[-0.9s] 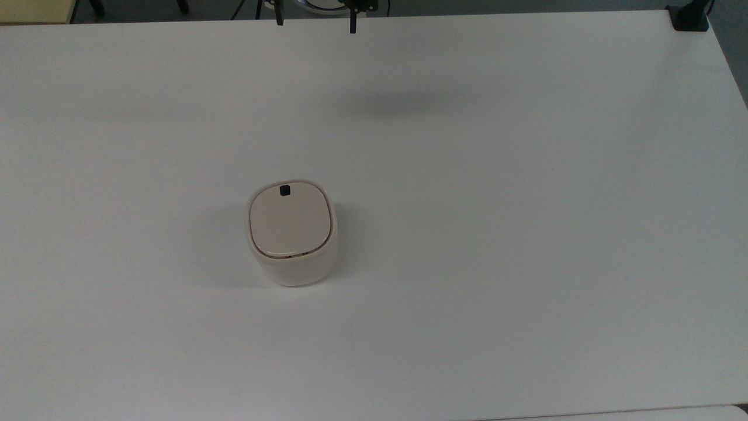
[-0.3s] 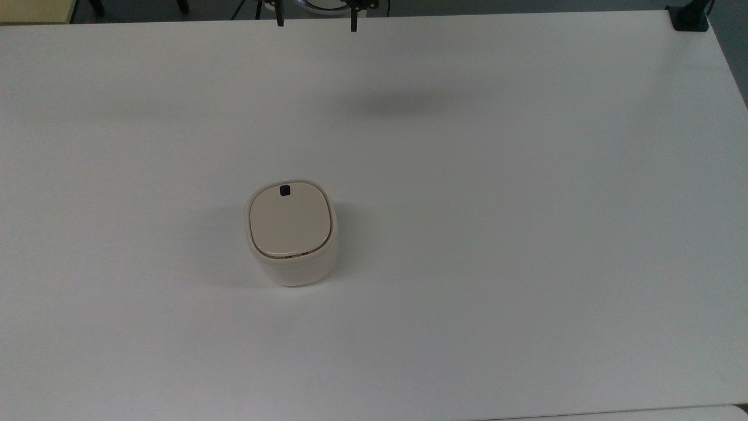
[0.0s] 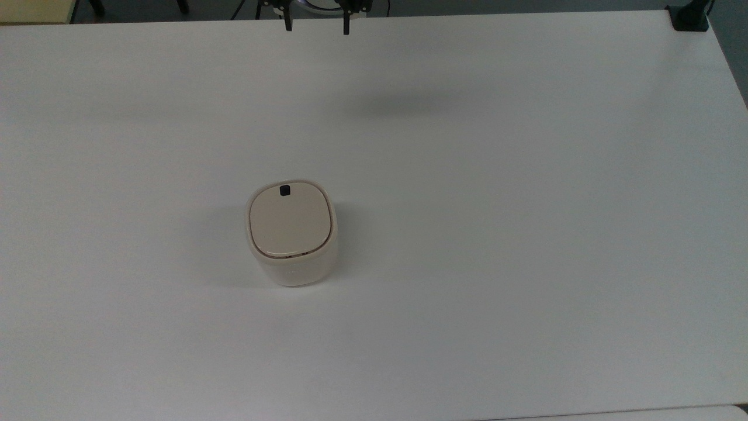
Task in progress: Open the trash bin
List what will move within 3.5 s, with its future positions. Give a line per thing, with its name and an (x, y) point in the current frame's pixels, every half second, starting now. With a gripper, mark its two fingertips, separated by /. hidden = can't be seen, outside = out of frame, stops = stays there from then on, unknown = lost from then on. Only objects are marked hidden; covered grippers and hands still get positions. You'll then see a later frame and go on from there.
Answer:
gripper: (293, 30)/(343, 33) (314, 45)/(322, 45) (292, 99)/(297, 99) (293, 163)/(298, 163) (297, 192)/(302, 192) (296, 199)/(301, 199) (293, 177)/(299, 178) (287, 83)/(296, 83)

